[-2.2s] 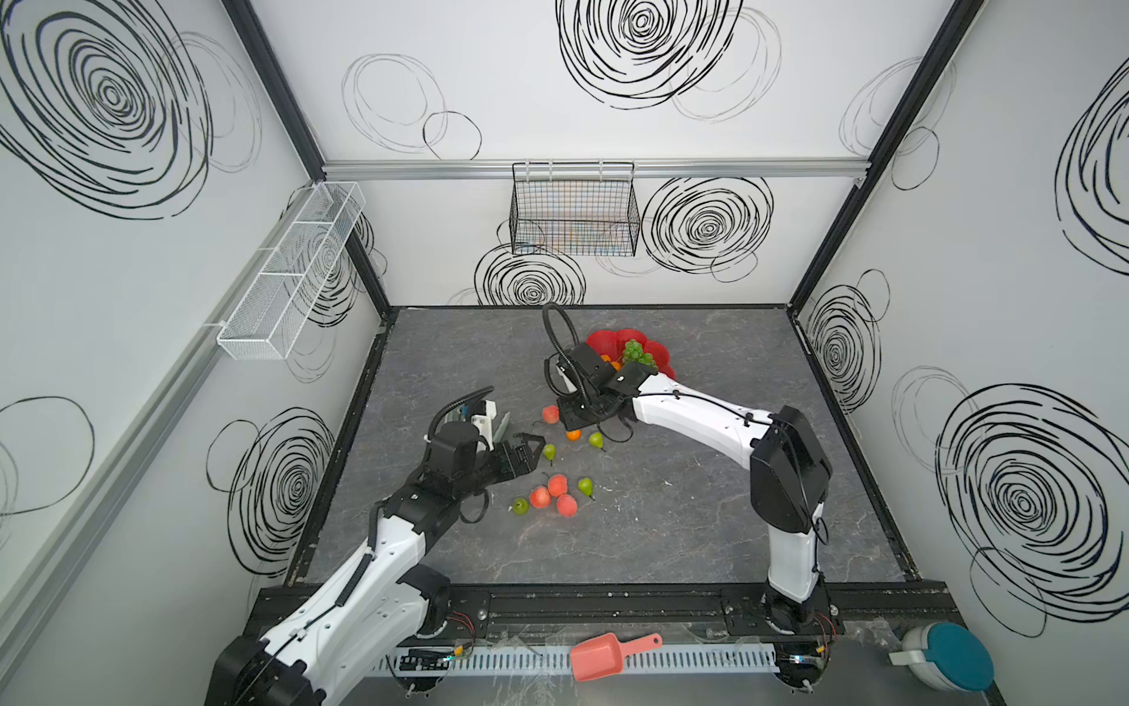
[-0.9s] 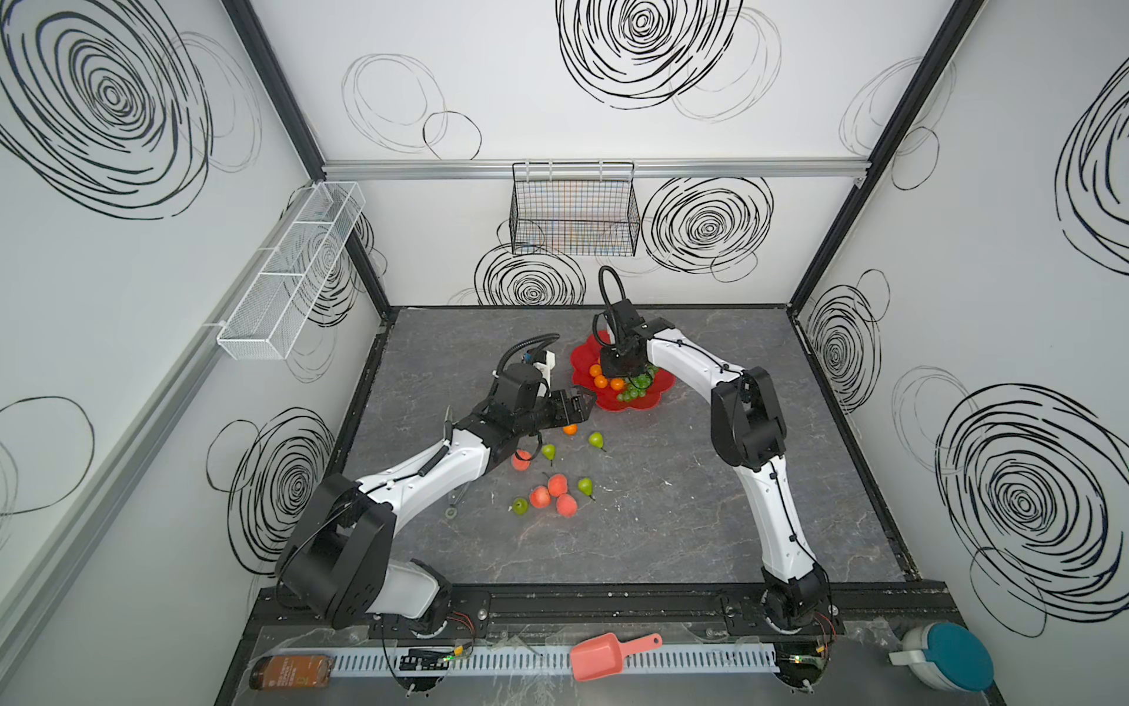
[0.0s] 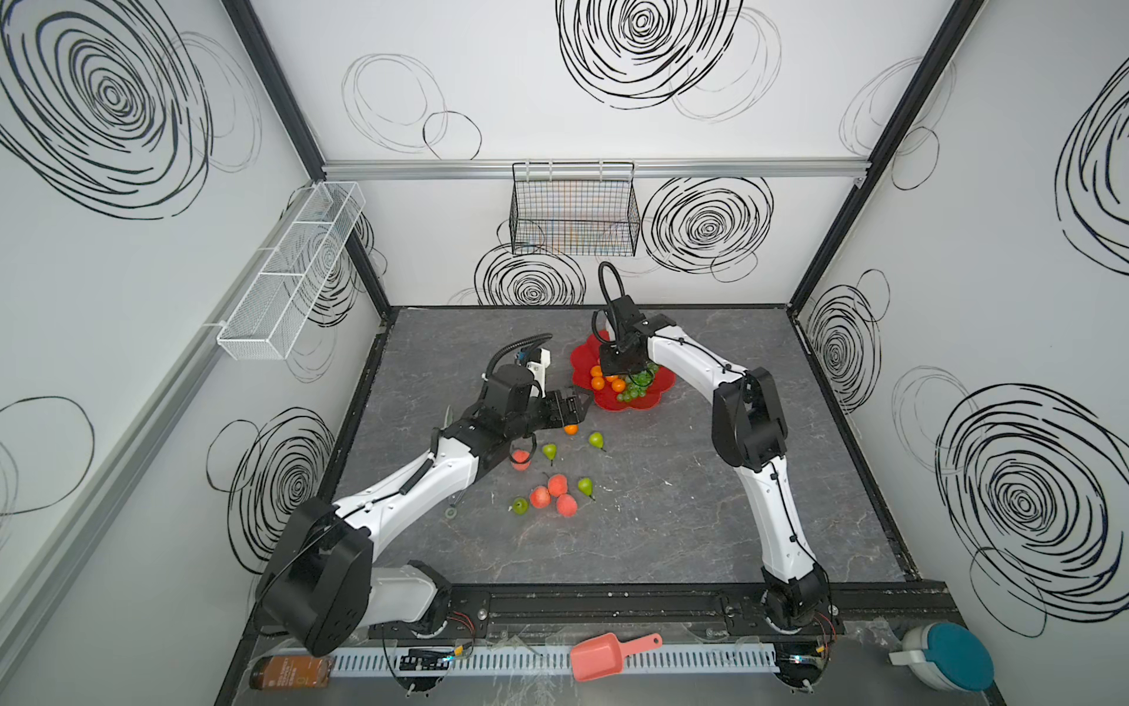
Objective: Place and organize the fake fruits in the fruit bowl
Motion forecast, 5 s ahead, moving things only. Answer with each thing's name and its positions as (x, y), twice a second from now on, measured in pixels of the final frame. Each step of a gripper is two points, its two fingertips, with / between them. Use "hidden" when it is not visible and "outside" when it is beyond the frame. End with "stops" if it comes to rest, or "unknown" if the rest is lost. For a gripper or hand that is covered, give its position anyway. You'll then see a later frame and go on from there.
left gripper: (587, 397)/(582, 418) (568, 415)/(559, 443) (540, 435)/(531, 460) stops
right gripper: (607, 374)/(624, 376) (584, 383)/(598, 387) (566, 421)/(580, 426) (564, 429)/(579, 433) (559, 423)/(574, 425) (556, 413)/(570, 415) (556, 404)/(570, 406) stops

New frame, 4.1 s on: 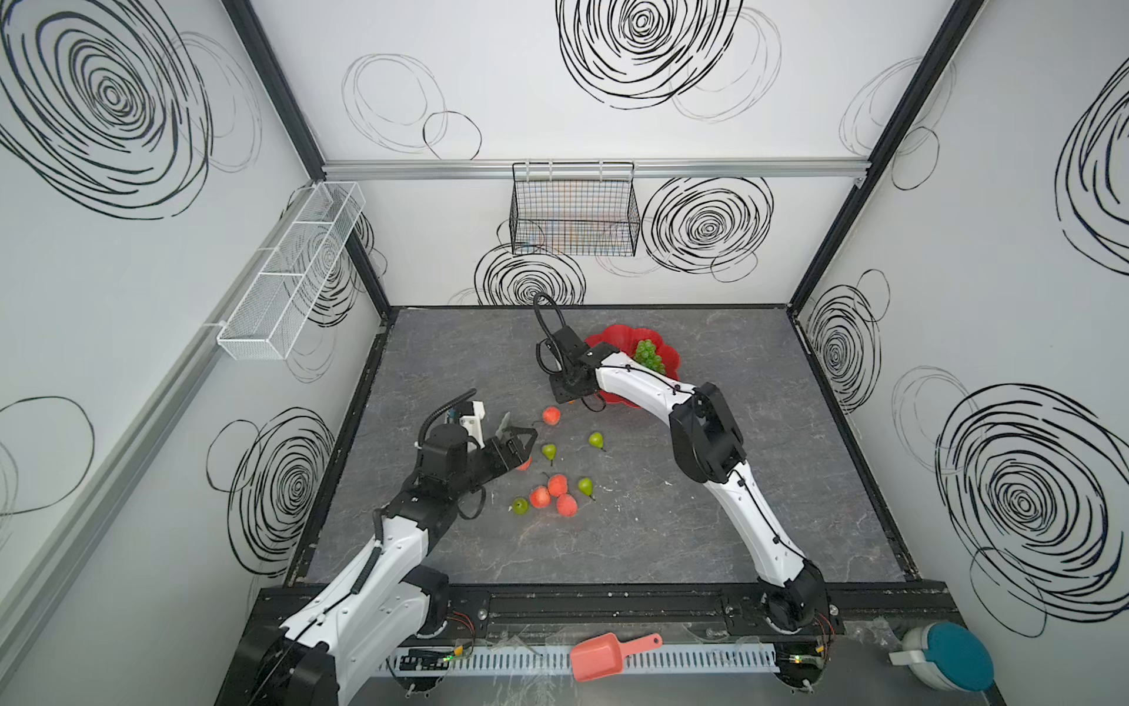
left gripper: (536, 431)/(527, 455) (536, 430)/(527, 455) (536, 429)/(527, 454) (536, 429)/(527, 454) (560, 418)/(551, 441) (583, 406)/(575, 428) (602, 397)/(595, 418) (602, 397)/(595, 418) (598, 398)/(590, 419) (583, 413)/(574, 436) (561, 437)/(552, 461)
right gripper: (556, 399)/(570, 401) (556, 400)/(570, 402) (557, 401)/(571, 403) (558, 402)/(571, 404) (576, 391)/(590, 393) (594, 380)/(609, 381) (608, 371)/(624, 372) (605, 370)/(623, 371) (605, 368)/(625, 370) (595, 391)/(614, 394) (575, 431)/(593, 436)

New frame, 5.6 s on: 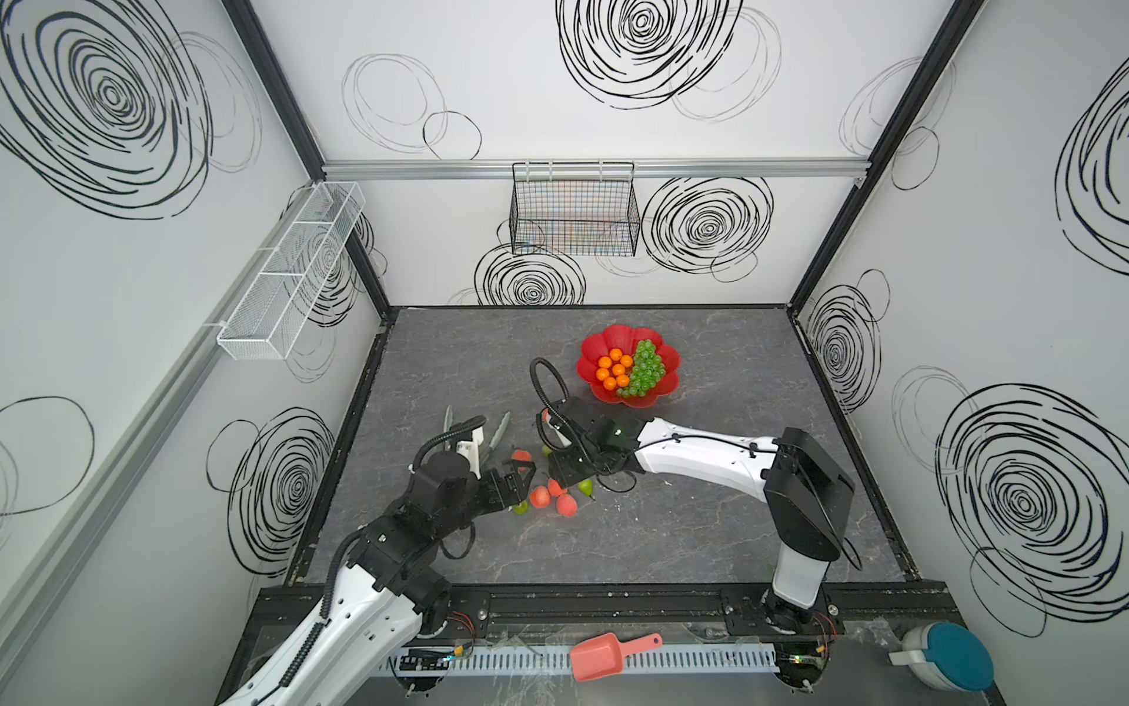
pink peach: (558, 484) hidden hidden hidden hidden hidden hidden hidden (663, 381) hidden hidden
left gripper: (534, 466)/(526, 492) (532, 469)/(523, 495) (531, 469)/(522, 496) (534, 468)/(525, 495) (553, 448)/(544, 473) (576, 429)/(567, 454) (595, 420)/(586, 443) (603, 421)/(594, 442) (605, 422)/(596, 443) (587, 424)/(577, 451) (565, 441)/(556, 469)
right gripper: (550, 478)/(568, 487) (549, 487)/(567, 494) (550, 492)/(568, 496) (550, 483)/(568, 487) (583, 429)/(598, 437) (622, 401)/(639, 410) (642, 393)/(662, 399) (652, 383)/(671, 390) (654, 377)/(674, 384) (639, 379)/(659, 385) (608, 414)/(628, 418)

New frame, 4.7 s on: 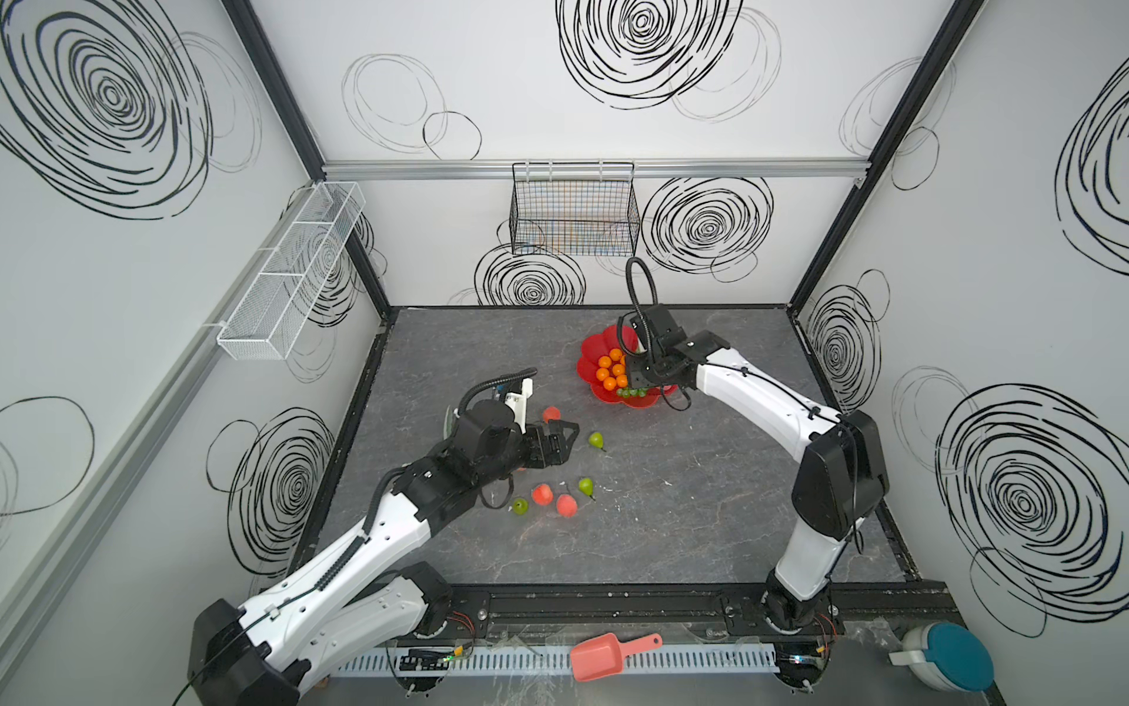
left gripper: (579, 425)/(568, 455) (558, 449)/(549, 476) (537, 472)/(531, 497) (530, 478)/(525, 502) (529, 477)/(524, 501) (529, 477)/(524, 501) (529, 477)/(524, 501) (529, 477)/(524, 501) (532, 472)/(526, 497) (540, 457)/(533, 485) (561, 437)/(554, 464)
right gripper: (632, 381)/(651, 387) (597, 431)/(617, 434) (562, 481)/(582, 482) (554, 504)/(576, 498) (556, 512)/(578, 504) (556, 516)/(577, 507) (556, 518)/(577, 509) (558, 519)/(577, 510) (562, 506)/(580, 501) (574, 469)/(590, 475) (618, 430)/(634, 439)

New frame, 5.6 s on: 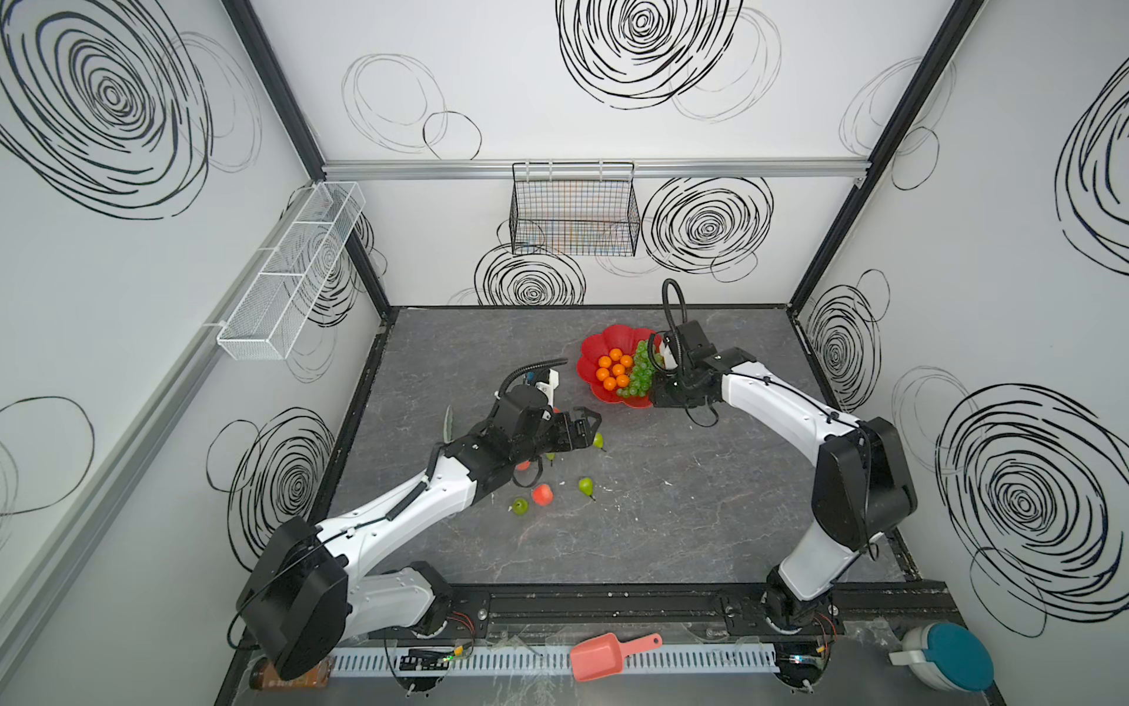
left gripper: (600, 417)/(591, 439) (602, 399)/(591, 420) (598, 391)/(589, 414) (595, 389)/(587, 412) (582, 399)/(575, 423) (556, 425)/(549, 452) (527, 450)/(523, 477) (500, 472)/(499, 498) stops
right gripper: (653, 401)/(670, 406) (644, 390)/(663, 395) (640, 388)/(660, 394) (639, 388)/(660, 394) (628, 397)/(648, 403) (602, 417)/(620, 425) (570, 449)/(587, 458) (536, 486)/(554, 495) (528, 497)/(550, 498) (527, 503)/(549, 499) (529, 508)/(549, 501)

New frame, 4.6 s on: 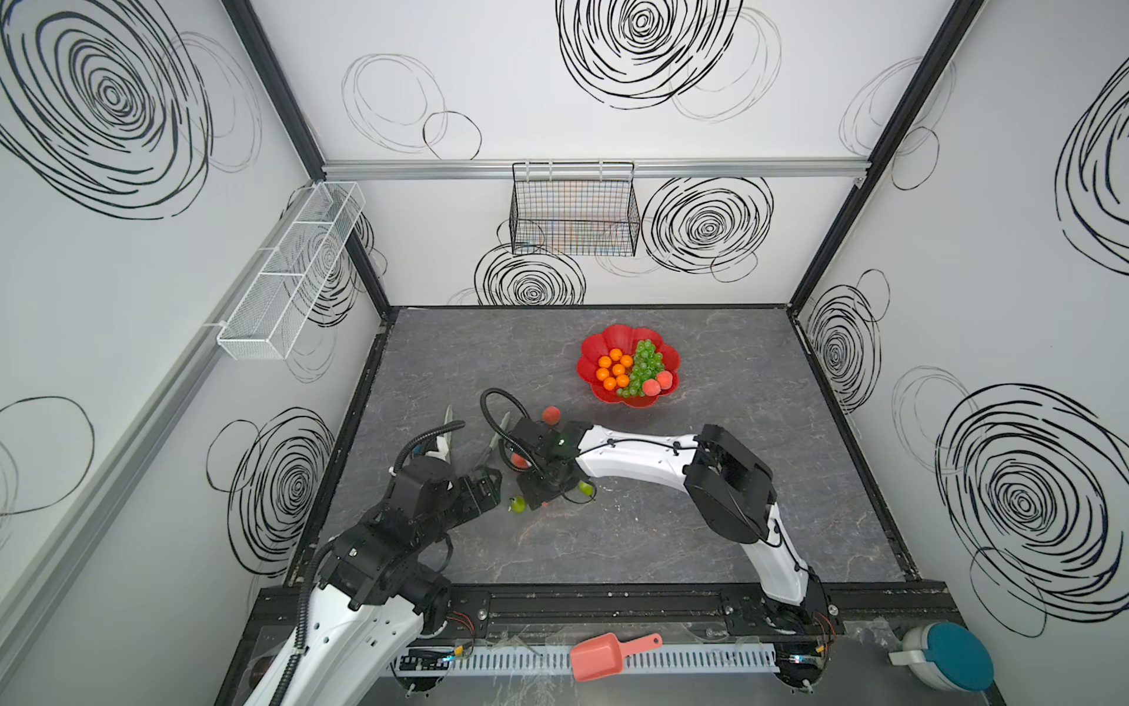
left gripper: (499, 473)/(497, 499) (501, 475)/(499, 499) (503, 474)/(501, 499) (530, 458)/(525, 484) (572, 449)/(563, 476) (612, 430)/(603, 455) (618, 413)/(610, 436) (616, 409)/(609, 432) (620, 409)/(612, 433) stops
right gripper: (527, 505)/(549, 499) (529, 508)/(549, 501) (531, 505)/(550, 499) (561, 459)/(578, 462) (606, 411)/(622, 419) (633, 398)/(651, 404) (631, 394)/(649, 401) (627, 395)/(646, 401) (635, 388)/(654, 393) (646, 379)/(665, 384) (650, 380)/(669, 386)

